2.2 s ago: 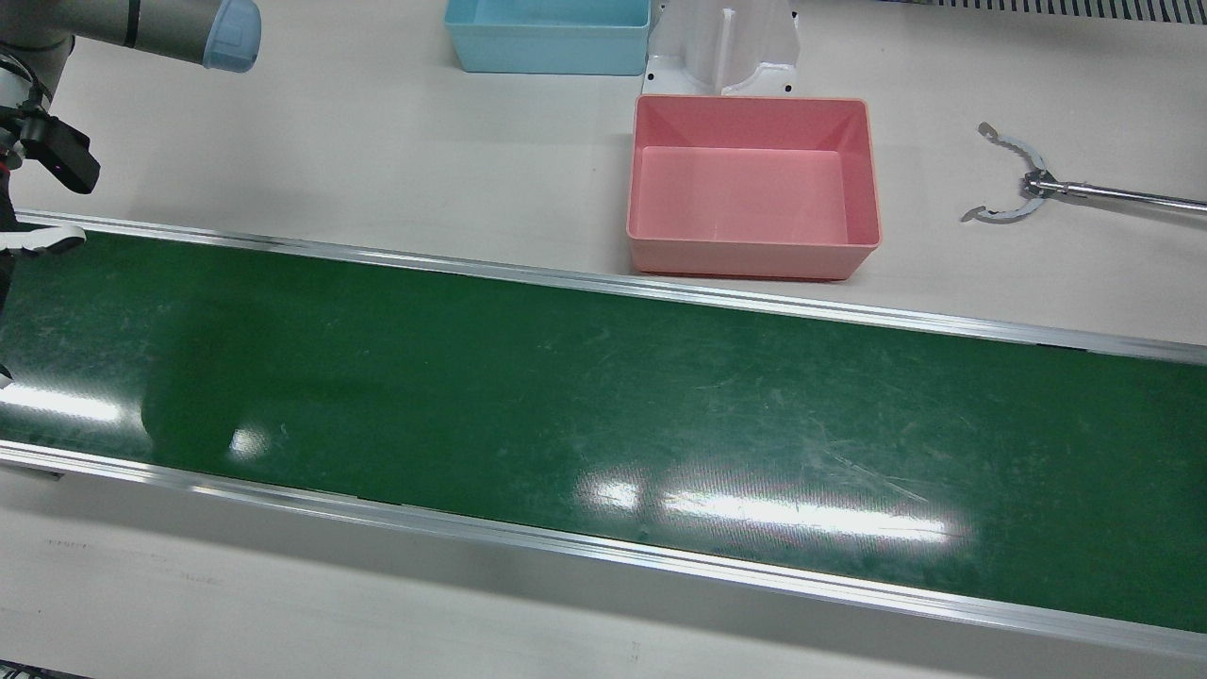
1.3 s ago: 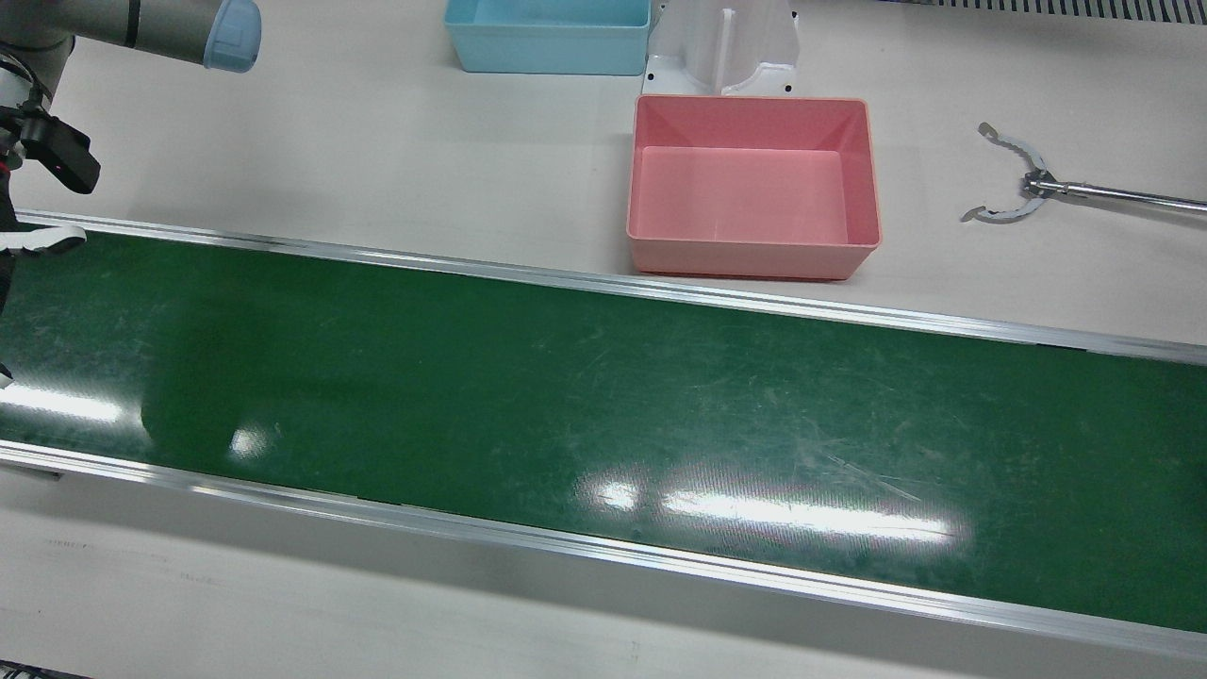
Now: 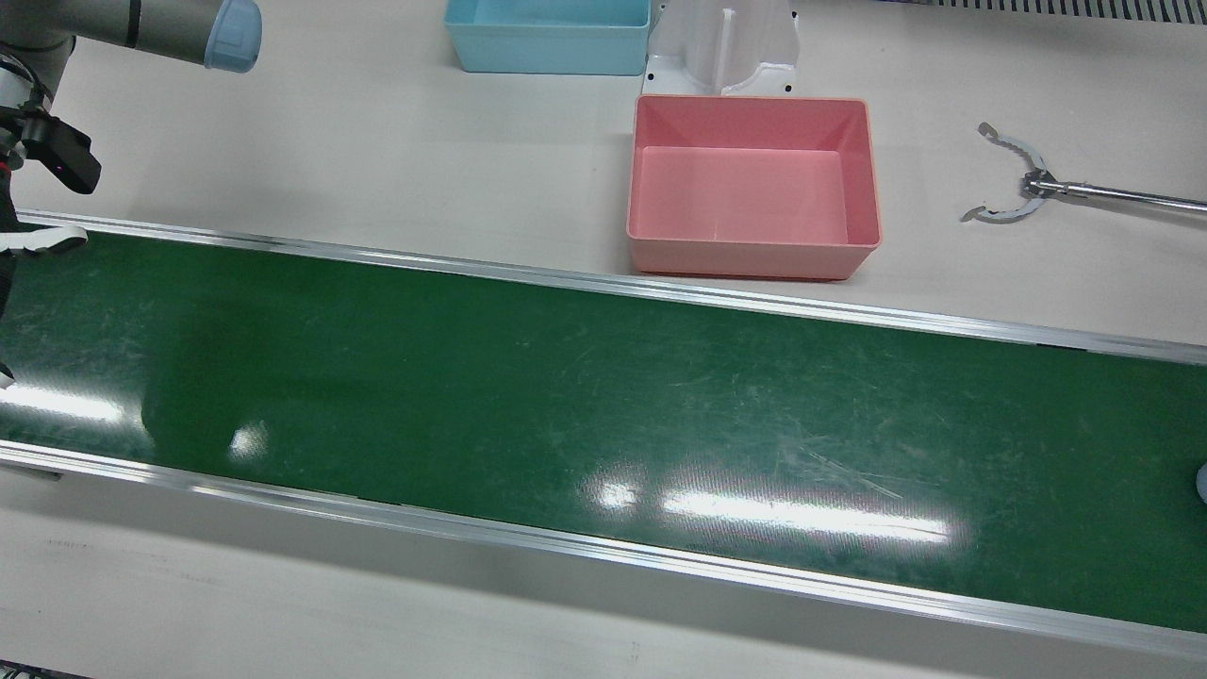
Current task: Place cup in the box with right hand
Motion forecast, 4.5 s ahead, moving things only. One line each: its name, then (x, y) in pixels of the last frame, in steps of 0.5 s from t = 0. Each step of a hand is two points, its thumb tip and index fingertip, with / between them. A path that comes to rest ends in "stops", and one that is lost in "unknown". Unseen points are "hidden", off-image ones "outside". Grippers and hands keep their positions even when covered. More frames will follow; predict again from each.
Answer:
black and white robot hand: (85, 236)/(11, 381) (85, 236)/(11, 381) (83, 235)/(11, 380) (73, 230)/(6, 376) (64, 225)/(1, 372) (60, 224)/(0, 373) (57, 224)/(0, 374) (56, 224)/(0, 376) (70, 222)/(1, 380) (83, 221)/(2, 385)

